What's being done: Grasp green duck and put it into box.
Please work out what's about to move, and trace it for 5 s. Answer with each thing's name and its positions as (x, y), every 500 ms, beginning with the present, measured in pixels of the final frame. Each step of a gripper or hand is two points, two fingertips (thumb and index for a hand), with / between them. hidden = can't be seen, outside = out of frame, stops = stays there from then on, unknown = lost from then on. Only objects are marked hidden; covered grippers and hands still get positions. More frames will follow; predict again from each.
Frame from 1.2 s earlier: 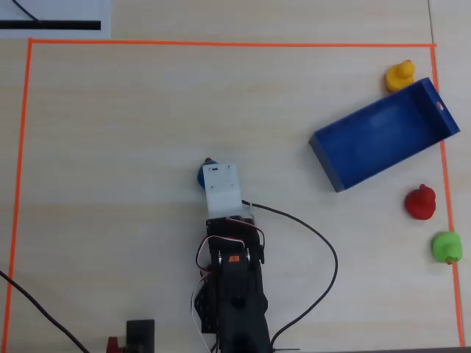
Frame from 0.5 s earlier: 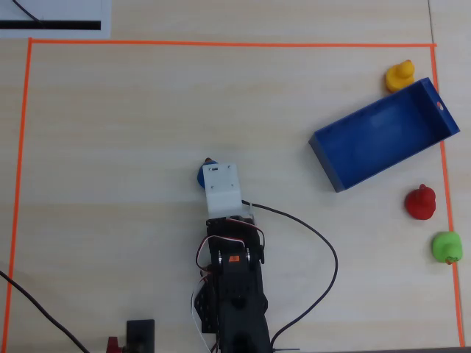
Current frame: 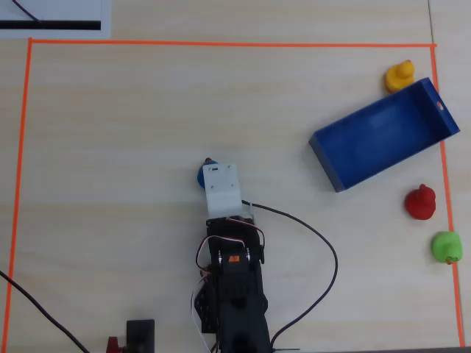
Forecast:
human hand: outside outside outside outside outside outside outside outside (0, 340)/(1, 307) (0, 334)/(2, 300) (0, 325)/(3, 290)
gripper: (230, 219)/(230, 219) (230, 219)/(230, 219) (230, 219)/(230, 219) (230, 219)/(226, 219) (241, 182)/(241, 182) (395, 120)/(371, 100) (463, 274)/(453, 238) (454, 274)/(444, 239) (463, 274)/(453, 239) (459, 271)/(448, 236) (462, 264)/(450, 230)

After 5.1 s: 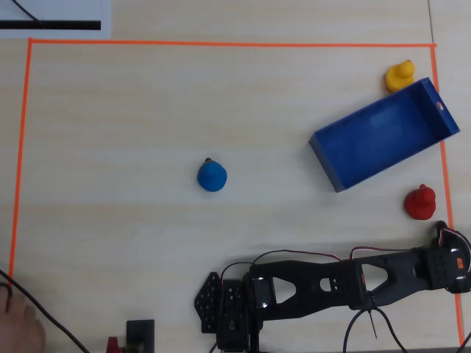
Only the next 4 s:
gripper: (462, 264)/(451, 232) (467, 256)/(465, 251) (442, 154)/(441, 149) (381, 141)/(379, 137) (382, 141)/(375, 133) (394, 131)/(383, 119) (253, 138)/(253, 138) (232, 209)/(232, 209) (231, 218)/(231, 218)

